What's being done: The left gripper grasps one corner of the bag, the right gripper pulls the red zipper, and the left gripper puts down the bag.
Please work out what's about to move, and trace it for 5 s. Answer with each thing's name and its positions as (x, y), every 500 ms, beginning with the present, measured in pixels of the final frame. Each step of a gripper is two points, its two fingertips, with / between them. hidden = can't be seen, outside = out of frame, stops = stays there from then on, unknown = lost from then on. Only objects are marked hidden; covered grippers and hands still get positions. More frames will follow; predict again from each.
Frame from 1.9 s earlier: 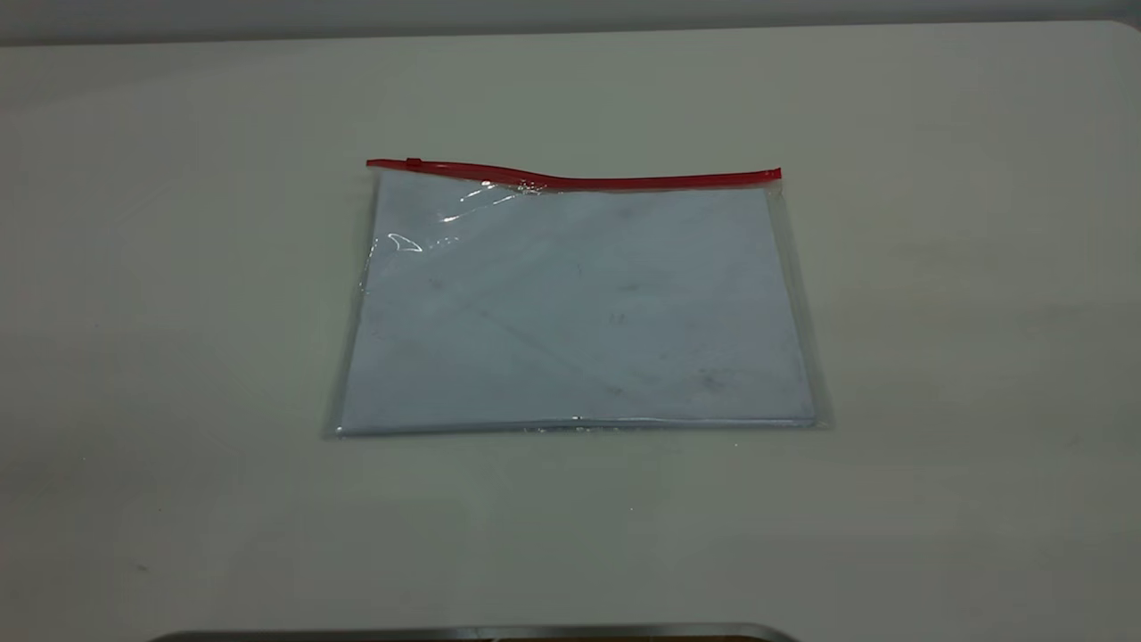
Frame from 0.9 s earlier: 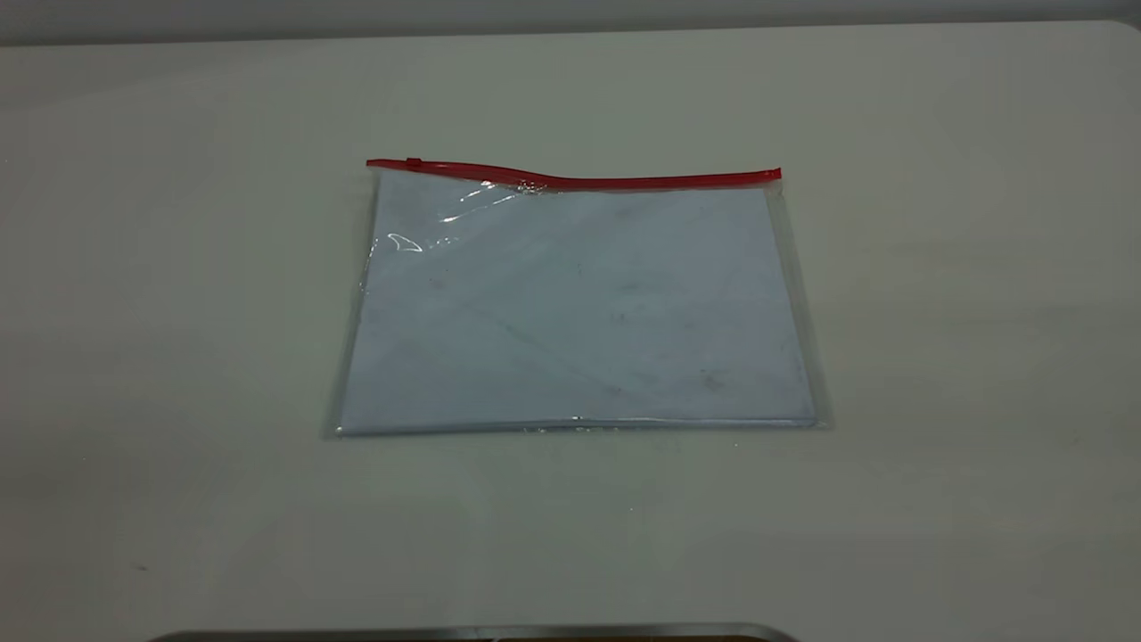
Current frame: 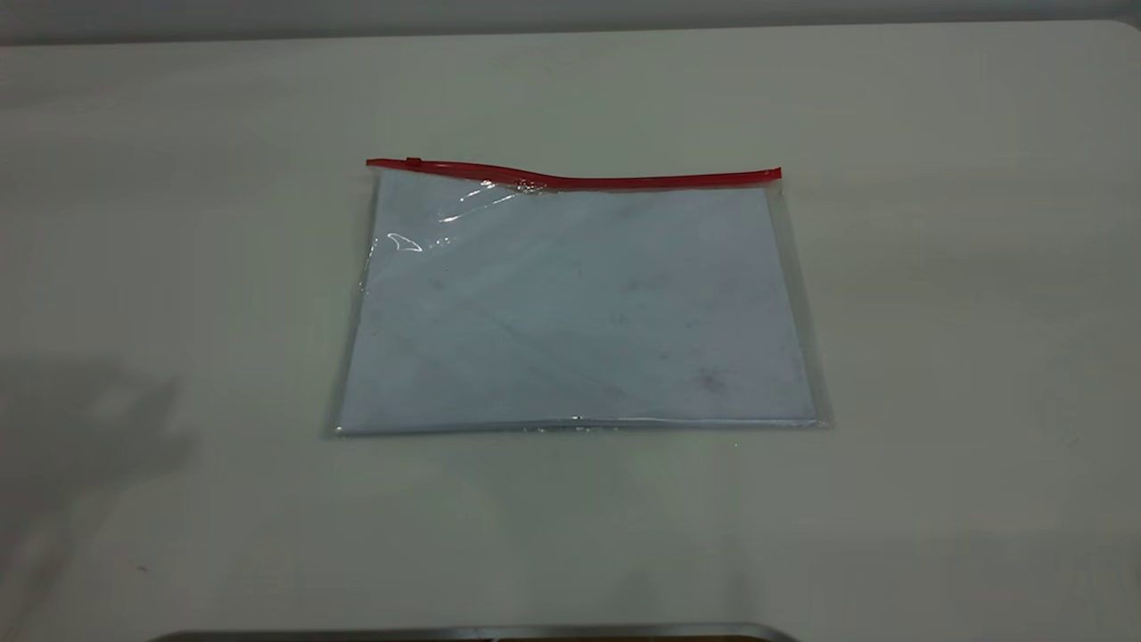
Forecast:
clear plastic bag with red zipper: (578, 300) (578, 300) (578, 300) (578, 300) (579, 296) (591, 281) (604, 331) (627, 358) (653, 352) stops
robot's left gripper: outside (142, 82)/(214, 62) (290, 168)/(342, 149) (354, 208)/(399, 189) (394, 218)/(419, 210) (453, 157)/(453, 159) (496, 164)/(494, 168) (538, 164)/(537, 169) (575, 138)/(574, 142) (577, 134)/(577, 139) (588, 125)/(588, 129)
robot's right gripper: outside outside outside outside outside outside (756, 79)/(800, 59) (604, 121)/(634, 107) (586, 103)/(617, 91) (604, 94)/(606, 93) (642, 114)/(644, 114)

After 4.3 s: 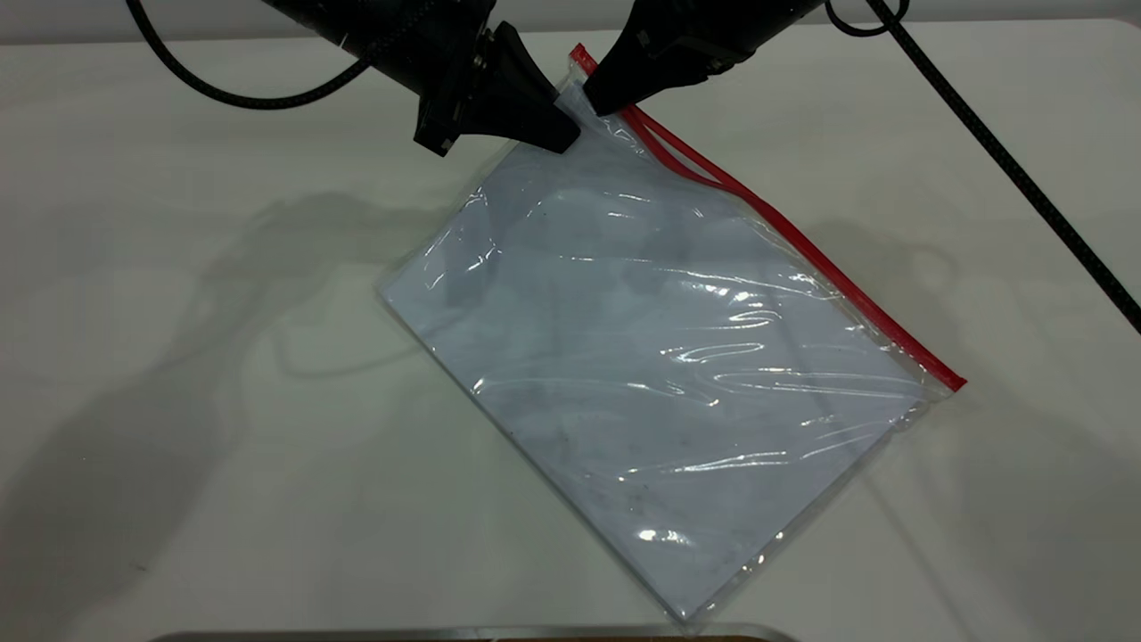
clear plastic bag with red zipper: (658, 348) (660, 349) (661, 349) (657, 340) (651, 329) (651, 328) (653, 326) (653, 325) (647, 320) (622, 314) (598, 307)
robot's left gripper: (577, 135)/(577, 139) (578, 134)/(578, 138) (590, 123)/(590, 127) (589, 117)/(590, 121) (582, 110)/(582, 114) (582, 110)/(582, 113) (585, 109)/(585, 112) (586, 106)/(586, 110) (590, 93)/(590, 96) (562, 82)/(562, 84) (538, 84)/(539, 86)
robot's right gripper: (596, 96)/(610, 91) (620, 111)/(623, 111) (644, 117)/(647, 116) (647, 108)/(653, 107) (646, 104)/(656, 102) (622, 85)/(644, 82) (625, 78)/(635, 77) (633, 86)/(635, 86) (648, 105)/(650, 104) (646, 100)/(649, 99) (648, 140)/(651, 139)

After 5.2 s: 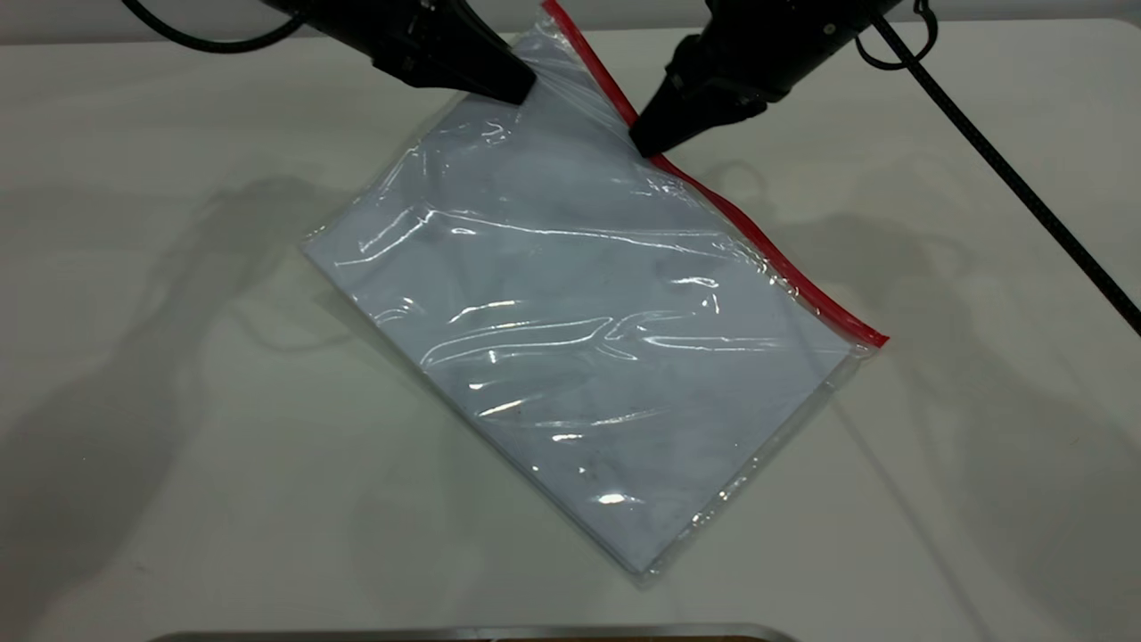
clear plastic bag with red zipper: (590, 305) (570, 291) (562, 290) (561, 306) (558, 329) stops
robot's left gripper: (526, 80)/(527, 83) (496, 75)/(496, 78) (483, 74)/(483, 76) (471, 95)/(471, 99) (412, 82)/(434, 107) outside outside outside outside outside outside
robot's right gripper: (654, 151)/(658, 150) (699, 201)/(703, 199) (827, 297)/(830, 294) (860, 315)/(869, 309) (788, 239)/(828, 213) outside outside outside outside outside outside

